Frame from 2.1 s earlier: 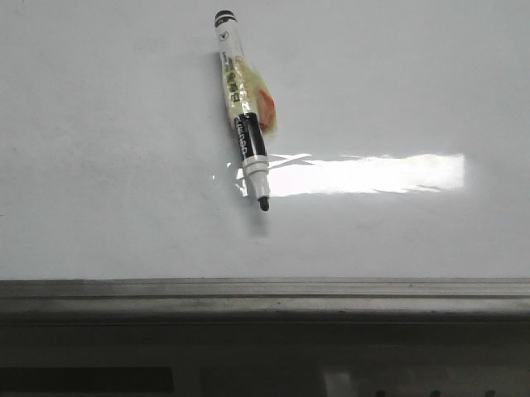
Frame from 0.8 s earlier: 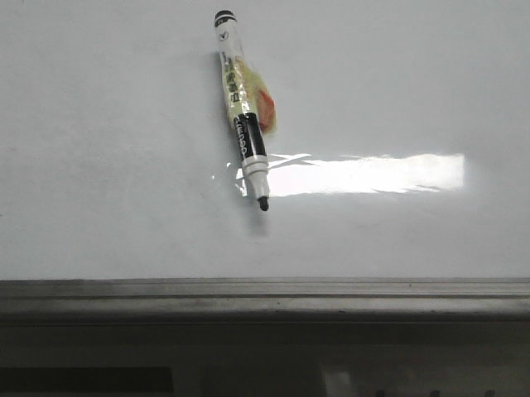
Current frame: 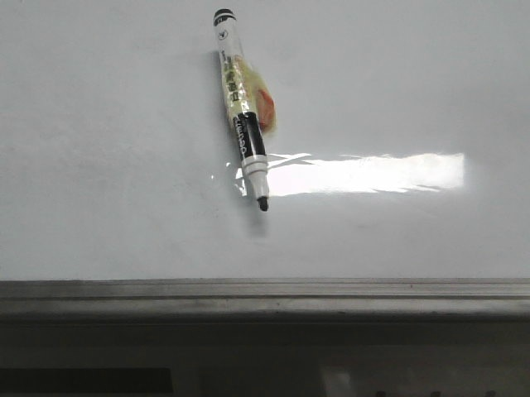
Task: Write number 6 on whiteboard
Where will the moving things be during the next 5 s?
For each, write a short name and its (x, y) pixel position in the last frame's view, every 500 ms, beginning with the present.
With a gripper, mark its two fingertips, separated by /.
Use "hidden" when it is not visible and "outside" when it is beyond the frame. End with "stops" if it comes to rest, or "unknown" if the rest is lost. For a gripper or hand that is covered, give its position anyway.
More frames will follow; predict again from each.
black-and-white marker with taped red magnet: (245, 108) (245, 108) (245, 108) (245, 108) (245, 108) (245, 108) (245, 108) (266, 110) (259, 21) (243, 11) (235, 16)
left gripper: outside outside outside (199, 115)/(147, 143) (262, 110)/(196, 155) (299, 140)/(235, 189) (285, 168)/(253, 193) (270, 214)/(248, 205) (248, 180)/(241, 159) (227, 195)/(232, 165) (214, 215)/(225, 181)

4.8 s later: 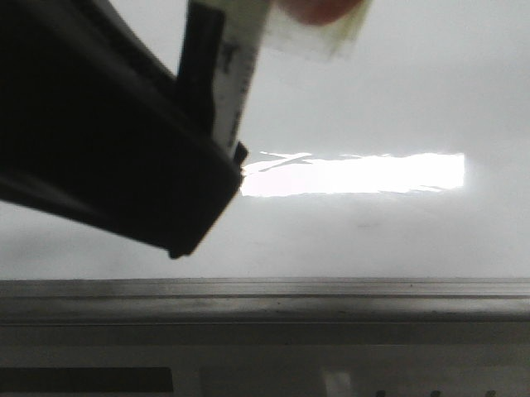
black-and-white marker with taped red magnet: (237, 15) (232, 17) (229, 30) (354, 6) hidden hidden hidden (358, 3) hidden hidden (393, 3)
left gripper: (215, 215)/(226, 180) (212, 215)/(223, 182) (205, 224)/(214, 194) outside outside outside outside outside outside outside outside
right gripper: outside outside (172, 13)/(203, 15) outside outside outside outside outside outside outside (373, 0)/(389, 2)

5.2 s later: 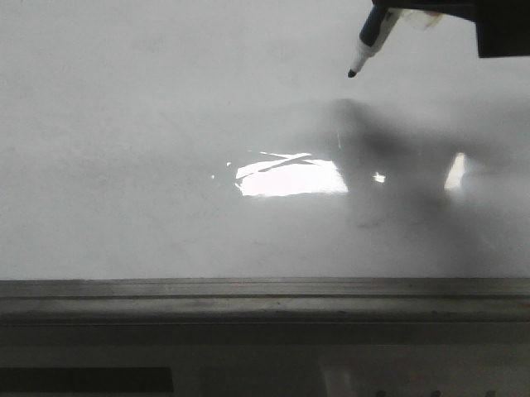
black-and-white marker with taped red magnet: (393, 3) (388, 9) (381, 42) (386, 55) (389, 29) (399, 13) (416, 16) (396, 33) (329, 17) (249, 26) (220, 36)
left gripper: outside outside outside outside outside outside outside (142, 172)/(147, 137) (219, 197)/(217, 151) (250, 196)/(243, 148) (250, 200)/(248, 156)
right gripper: (373, 0)/(389, 2) (364, 3)/(381, 9) (343, 54)/(363, 52) (342, 83)/(363, 75) (350, 43)/(369, 44) (357, 27)/(377, 29) (378, 19)/(400, 18) (349, 40)/(374, 37) outside (128, 29)/(167, 29) (131, 30)/(169, 29)

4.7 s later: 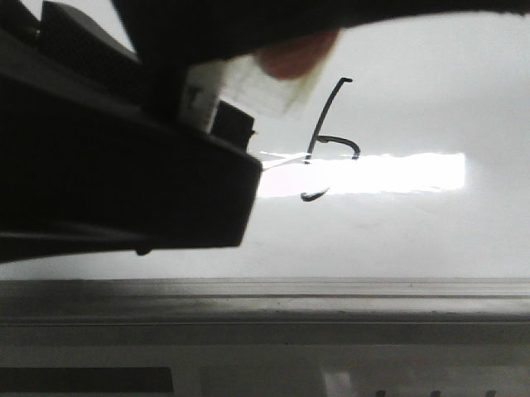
black-and-white marker with taped red magnet: (219, 37) (220, 35) (219, 37) (226, 53) (193, 109) (188, 80) (215, 83) (219, 83) (217, 94) (217, 111) (217, 111)
left gripper: (251, 203)/(244, 151) (250, 198)/(251, 160) (248, 205)/(253, 175) (235, 212)/(232, 195) (199, 211)/(188, 199) (193, 159)/(168, 151) (222, 157)/(194, 155) (227, 156)/(198, 155) (247, 149)/(194, 147) (276, 141)/(189, 139) outside
right gripper: (128, 29)/(167, 29) (132, 31)/(170, 29) (132, 31)/(170, 30) (193, 3)/(236, 2) outside outside outside outside outside outside outside

